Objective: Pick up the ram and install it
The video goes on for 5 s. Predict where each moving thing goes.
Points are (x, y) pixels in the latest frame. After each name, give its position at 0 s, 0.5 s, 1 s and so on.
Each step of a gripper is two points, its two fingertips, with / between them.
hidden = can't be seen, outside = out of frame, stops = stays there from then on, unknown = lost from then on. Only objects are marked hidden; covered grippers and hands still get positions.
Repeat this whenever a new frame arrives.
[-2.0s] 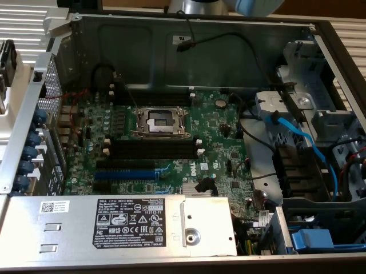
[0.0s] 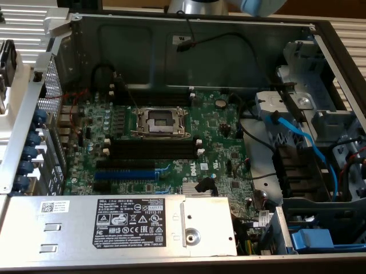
green RAM stick: hidden hidden (0, 11) (7, 12) (18, 13) (32, 15) (50, 16) (68, 17) (86, 18) (101, 19) (109, 20)
gripper: outside outside outside outside (5, 6)/(5, 8) (27, 7)/(27, 8) (48, 8)/(48, 9) (69, 8)/(69, 10) (87, 9)/(87, 10) (100, 11)/(100, 12) (110, 12)/(110, 13)

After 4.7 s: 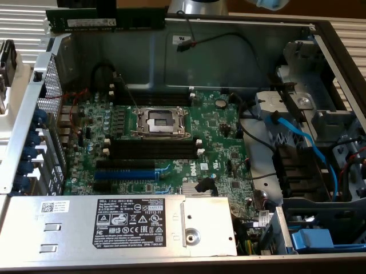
green RAM stick: (106, 20) (111, 20) (116, 21) (121, 23) (127, 23) (132, 23) (136, 23) (140, 22) (148, 27) (155, 31) (163, 36)
gripper: (105, 11)/(105, 13) (111, 12)/(111, 13) (113, 13)/(113, 14) (119, 14)/(119, 16) (128, 15)/(129, 16) (130, 14)/(130, 15) (132, 13)/(132, 15) (138, 14)/(138, 15) (148, 18)/(148, 19) (155, 22)/(155, 24) (161, 27)/(161, 29)

